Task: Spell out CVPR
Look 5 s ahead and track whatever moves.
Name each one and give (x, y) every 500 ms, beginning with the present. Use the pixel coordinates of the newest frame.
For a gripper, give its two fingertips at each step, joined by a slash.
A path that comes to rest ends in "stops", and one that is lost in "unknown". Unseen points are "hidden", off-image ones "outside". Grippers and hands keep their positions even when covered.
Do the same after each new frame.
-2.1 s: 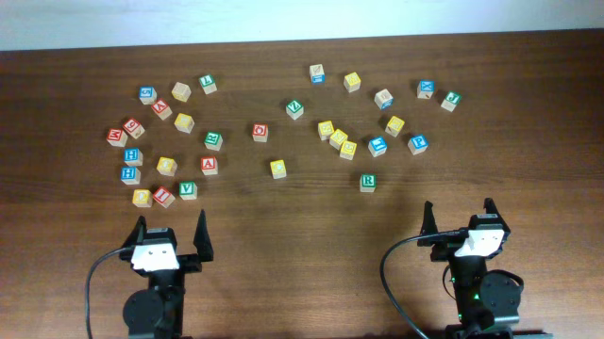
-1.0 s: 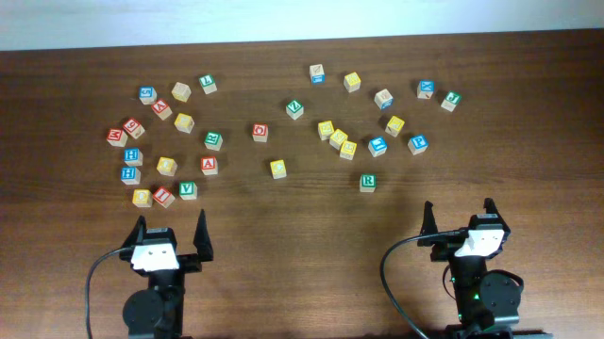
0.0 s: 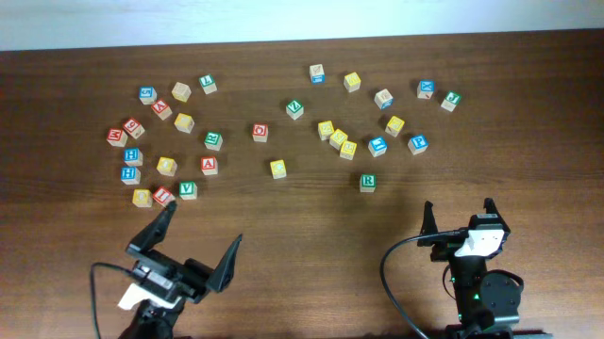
robot's left gripper: (175, 202)/(231, 231) (174, 167)/(224, 173) (180, 192)/(225, 185) (157, 173)/(202, 165) (156, 175)/(199, 165) (182, 167)/(215, 156) (198, 167)/(227, 161) (166, 180)/(197, 171) (230, 166)/(257, 159) (262, 168)/(293, 164) (262, 170)/(286, 163)

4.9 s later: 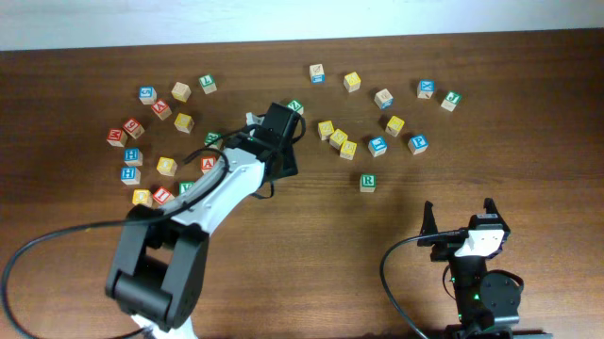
robot's left gripper: (260, 166)/(286, 161) (268, 170)/(284, 165) (268, 171)/(278, 168) (266, 162)/(284, 158) (266, 171)/(282, 167) (262, 182)/(270, 181) (247, 220)/(257, 219) (244, 215)/(254, 215) (235, 210)/(246, 210) (227, 181)/(258, 180) (182, 144)/(221, 133)

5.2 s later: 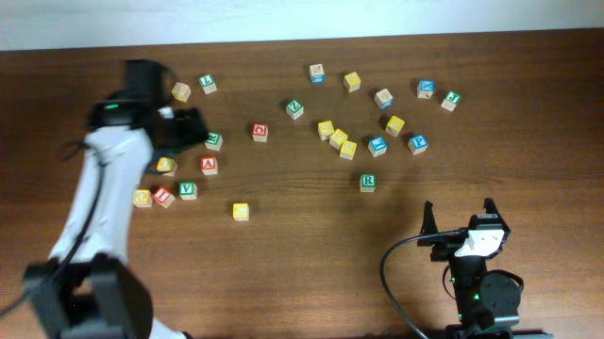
green letter V block: (188, 190) (188, 190) (188, 190) (188, 190) (188, 190) (189, 191) (200, 188) (231, 186) (258, 210) stops
robot's left gripper: (161, 153)/(204, 133) (115, 193)/(153, 159) (117, 196)/(156, 162) (123, 200)/(161, 166) (157, 195)/(186, 177) (177, 187)/(200, 180) (189, 194)/(197, 192) (245, 184)/(252, 182) (254, 209)/(261, 208) (257, 210)/(265, 210) (252, 196)/(275, 195)
robot's right gripper: (429, 203)/(478, 202) (384, 230)/(418, 206) (418, 208)/(470, 175) (388, 122)/(427, 114) (326, 164)/(361, 156) (331, 162)/(368, 153) (331, 162)/(368, 153) (387, 139)/(428, 141) (388, 144)/(429, 147) (388, 144)/(429, 147) (395, 141)/(438, 144)

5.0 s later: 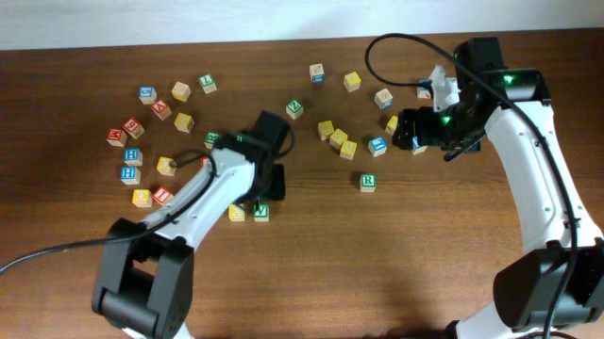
blue letter P block: (417, 144) (417, 141) (417, 138) (417, 137) hidden hidden hidden (288, 214) stops
robot's left gripper: (252, 196)/(275, 195) (199, 173)/(246, 161) (200, 172)/(247, 160) (200, 170)/(247, 158) (152, 178)/(196, 155) (130, 188)/(173, 161) stops
robot's right gripper: (395, 141)/(438, 144) (406, 149)/(432, 144) (410, 151)/(419, 148) (396, 142)/(404, 141) (289, 207)/(298, 205) (283, 216)/(293, 215) (280, 210)/(297, 209) (362, 181)/(386, 182) (362, 185)/(370, 185) (328, 206)/(336, 205) (304, 215)/(313, 214)

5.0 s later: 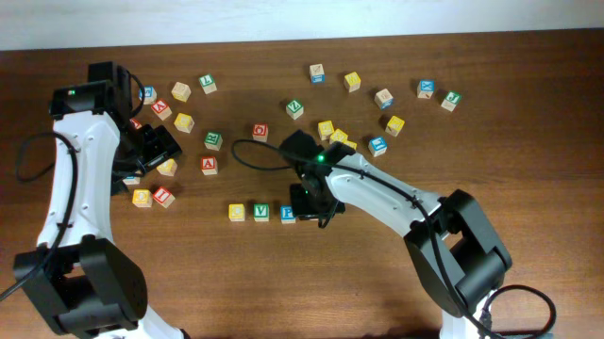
blue letter P block: (288, 214) (288, 214) (288, 214) (288, 214) (288, 214) (288, 214) (285, 214) (282, 215) (279, 215) stops
green letter R block: hidden hidden (310, 215) (308, 215) (305, 215) (303, 216) (299, 216) (296, 216) (294, 217) stops
robot's left gripper: (130, 188)/(173, 161) (130, 188)/(173, 161) (170, 200)/(192, 188) (205, 220)/(205, 220) (223, 214)/(223, 214) (226, 217)/(226, 217) (236, 215)/(236, 215) (238, 217)/(238, 217) (224, 201)/(224, 201) (247, 192)/(247, 192) (252, 200)/(252, 200)
robot's right gripper: (304, 215)/(313, 214) (301, 219)/(313, 218) (313, 197)/(331, 196) (331, 217)/(331, 217) (318, 219)/(318, 219) (312, 218)/(312, 218) (309, 216)/(309, 216) (299, 220)/(300, 220) (316, 211)/(318, 212) (327, 206)/(328, 206) (327, 206)/(328, 206)

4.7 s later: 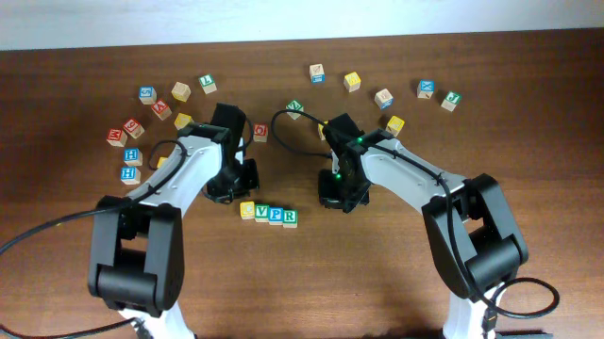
robot's left gripper: (247, 195)/(247, 195) (252, 200)/(252, 200) (229, 166)/(229, 166) (185, 177)/(185, 177) (181, 180)/(181, 180) stops
robot's right gripper: (327, 206)/(328, 206) (327, 206)/(328, 206) (327, 225)/(327, 225) (293, 245)/(293, 245) (282, 235)/(282, 235) (280, 232)/(281, 232) (281, 230)/(281, 230) (275, 232)/(275, 232) (274, 230)/(275, 230) (274, 229)/(274, 229) (277, 235)/(277, 235)

